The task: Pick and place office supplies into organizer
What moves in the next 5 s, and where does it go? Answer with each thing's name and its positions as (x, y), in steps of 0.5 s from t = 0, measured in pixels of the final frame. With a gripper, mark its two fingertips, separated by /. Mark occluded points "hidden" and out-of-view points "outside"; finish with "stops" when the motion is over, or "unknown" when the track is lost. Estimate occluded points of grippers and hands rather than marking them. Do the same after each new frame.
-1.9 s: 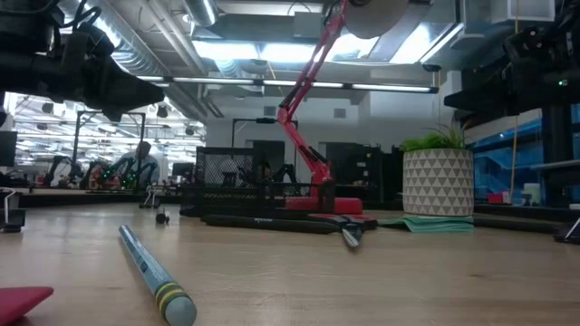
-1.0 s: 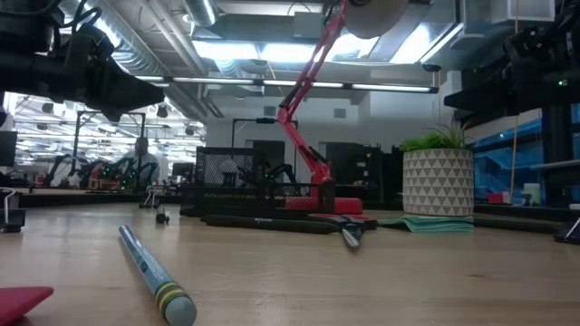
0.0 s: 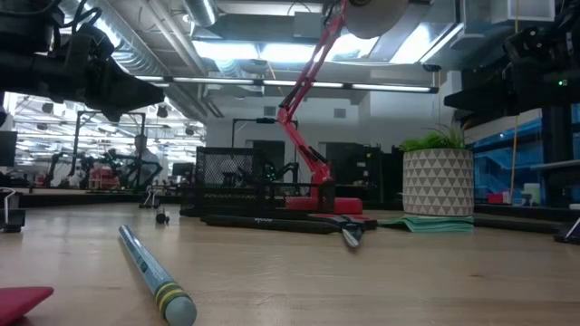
robot's left gripper: (162, 99)/(161, 95) (162, 97)/(161, 94) (162, 102)/(159, 92) (162, 100)/(162, 89) (162, 111)/(165, 102) (154, 150)/(165, 146) (141, 180)/(156, 180) (145, 192)/(160, 191) (147, 198)/(161, 197) (151, 197)/(158, 197) (155, 196)/(157, 196)

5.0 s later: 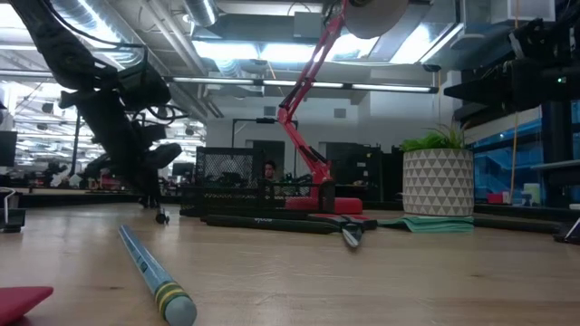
black binder clip: (150, 200) (152, 197) (177, 152) (199, 91) (203, 103) (203, 153) (203, 178) (201, 197) (202, 200) stops
robot's left gripper: (155, 196)/(157, 196) (160, 193)/(160, 193) (185, 152)/(185, 152) (204, 80)/(204, 80) (210, 94)/(210, 94) (211, 145)/(211, 145) (212, 169)/(212, 170) (211, 186)/(211, 186) stops

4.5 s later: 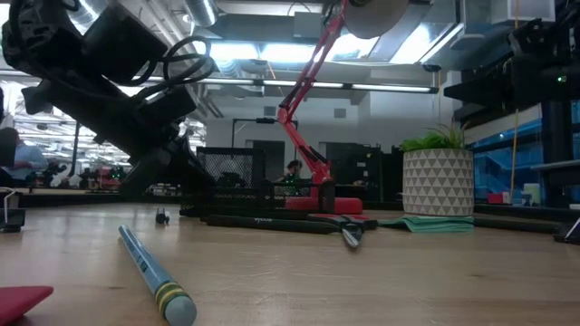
black pen: (162, 216) (162, 216) (162, 216) (162, 216) (162, 216) (162, 216) (162, 216) (162, 216) (161, 216) (152, 216) (148, 214)
robot's left gripper: (213, 184)/(212, 186) (213, 183)/(212, 185) (214, 175)/(214, 178) (233, 126)/(233, 131) (210, 97)/(195, 94) (198, 109)/(183, 107) (177, 155)/(151, 159) (178, 201)/(152, 207) (171, 219)/(145, 222) (160, 221)/(145, 222) (165, 221)/(155, 222)

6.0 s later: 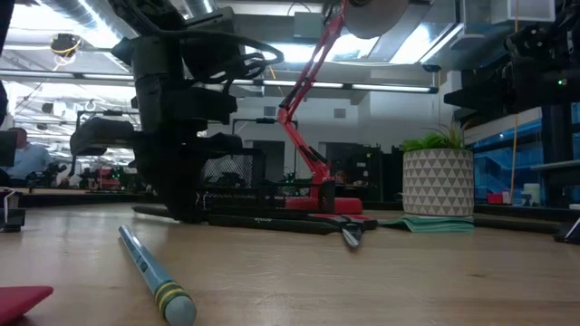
black pen: (169, 213) (182, 168) (249, 71) (248, 103) (244, 121) (239, 139) (235, 158) (236, 163) (236, 175) stops
robot's left gripper: (186, 217)/(182, 218) (202, 163)/(199, 163) (266, 51)/(265, 50) (262, 83)/(262, 83) (249, 107)/(250, 107) (240, 119)/(240, 119) (247, 142)/(247, 141) (249, 147)/(249, 147) (251, 138)/(252, 138) (250, 83)/(246, 79) (239, 102)/(223, 95)

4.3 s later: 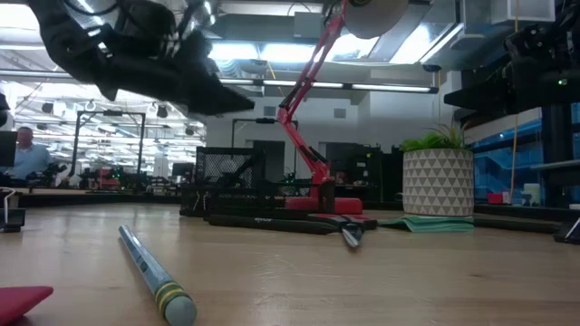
black pen with white logo: (271, 225) (271, 225) (271, 225) (271, 225) (271, 225) (271, 225) (271, 225) (272, 223) (264, 221) (252, 184) (242, 125)
robot's left gripper: (252, 106)/(253, 105) (243, 91)/(231, 86) (245, 139)/(228, 133) (255, 185)/(241, 184) (246, 213)/(234, 214) (234, 230)/(226, 231) (223, 238)/(218, 242) (223, 242)/(220, 245) (224, 233)/(222, 234) (221, 184)/(220, 184) (217, 102)/(217, 103)

